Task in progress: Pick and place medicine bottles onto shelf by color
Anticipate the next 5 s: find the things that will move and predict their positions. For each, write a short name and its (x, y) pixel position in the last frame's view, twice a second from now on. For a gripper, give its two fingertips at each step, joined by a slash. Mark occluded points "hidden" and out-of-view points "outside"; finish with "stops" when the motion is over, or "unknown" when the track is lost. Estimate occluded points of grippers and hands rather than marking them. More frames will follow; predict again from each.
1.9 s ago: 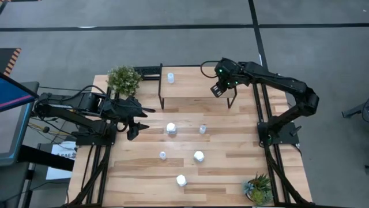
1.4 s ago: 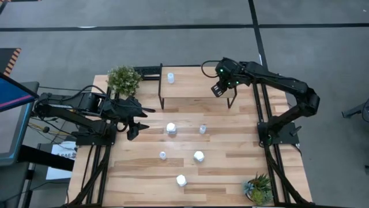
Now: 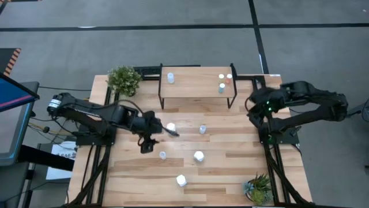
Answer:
robot's left gripper: (159, 132)/(159, 142) (160, 145)/(159, 156) (162, 149)/(161, 160) (165, 149)/(163, 159) (164, 152)/(163, 158) (167, 148)/(166, 153) (173, 103)/(173, 107) (166, 87)/(168, 91) (166, 85)/(167, 89) (166, 82)/(168, 88) (166, 75)/(169, 82)
robot's right gripper: (246, 115)/(249, 111) (247, 123)/(249, 118) stops

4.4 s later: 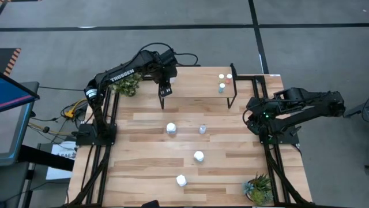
small white bottle: (202, 129) (202, 129) (202, 129) (202, 129) (202, 129) (202, 129) (202, 129) (202, 129) (202, 128) (199, 117) (195, 99)
robot's left gripper: (166, 82)/(168, 88) (166, 77)/(168, 84) (173, 76)/(175, 84) (196, 106)/(196, 115) (200, 112)/(201, 121) (201, 121)/(201, 132) (202, 123)/(201, 134) (204, 123)/(204, 134) (204, 126)/(204, 131) (198, 118)/(199, 122) (192, 89)/(193, 93)
robot's right gripper: (246, 123)/(248, 119) (246, 123)/(249, 119) (246, 123)/(249, 119) (247, 122)/(249, 118) (253, 120)/(255, 116) (257, 118)/(259, 115) stops

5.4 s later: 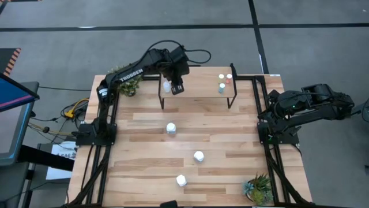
robot's left gripper: (180, 80)/(181, 83) (178, 80)/(179, 84) (179, 80)/(179, 84) (177, 77)/(178, 83) (177, 76)/(179, 83) (173, 73)/(175, 81) (161, 84)/(163, 92) (151, 100)/(153, 108) (154, 108)/(156, 115) (156, 105)/(158, 113) (158, 104)/(160, 112)
robot's right gripper: (257, 118)/(259, 115) (257, 118)/(259, 115) (257, 118)/(259, 115) (257, 118)/(259, 115) (257, 118)/(259, 115) (258, 118)/(260, 115) (258, 117)/(260, 114) (257, 117)/(259, 115) (254, 113)/(256, 110) (252, 112)/(254, 109) (247, 110)/(249, 107)

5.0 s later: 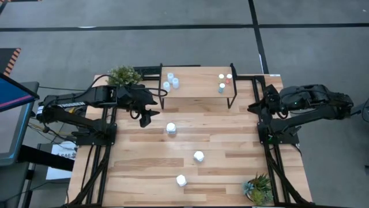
large white bottle with blue label: (171, 129) (171, 129) (171, 129) (171, 129) (171, 129) (172, 129) (176, 129) (185, 98) (192, 78) (195, 74) (194, 77)
robot's left gripper: (158, 104)/(160, 112) (160, 110)/(160, 119) (166, 123)/(167, 131) (168, 120)/(168, 131) (172, 122)/(172, 132) (173, 122)/(172, 132) (175, 125)/(175, 131) (191, 96)/(191, 102) (190, 68)/(191, 74) (194, 71)/(195, 76) (191, 72)/(192, 77)
robot's right gripper: (247, 110)/(249, 107) (250, 113)/(252, 110) (250, 113)/(252, 109) (253, 116)/(257, 109) stops

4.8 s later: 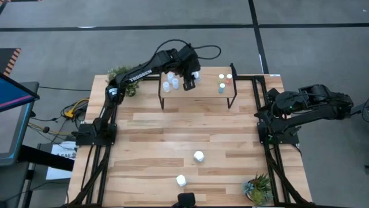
robot's left gripper: (193, 72)/(194, 77) (190, 73)/(191, 79) (189, 73)/(190, 80) (196, 68)/(197, 78) (187, 70)/(188, 80) (184, 74)/(184, 76) (184, 77)/(184, 78) (185, 80)/(185, 81) (191, 77)/(191, 78) (184, 86)/(184, 88) (179, 101)/(179, 106)

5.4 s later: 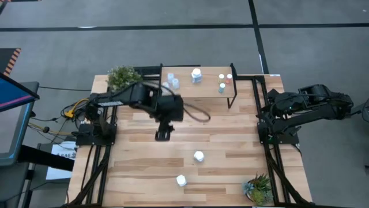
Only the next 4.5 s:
large white bottle with blue label: (182, 181) (182, 181) (182, 181) (182, 181) (182, 181) (182, 181) hidden hidden (191, 153) (198, 111)
robot's left gripper: (175, 121)/(174, 129) (174, 150)/(171, 159) (177, 165)/(171, 177) (179, 170)/(173, 181) (184, 172)/(177, 182) (185, 176)/(178, 185) (186, 176)/(180, 185) (185, 177)/(182, 183) (192, 155)/(190, 161) (199, 99)/(199, 105)

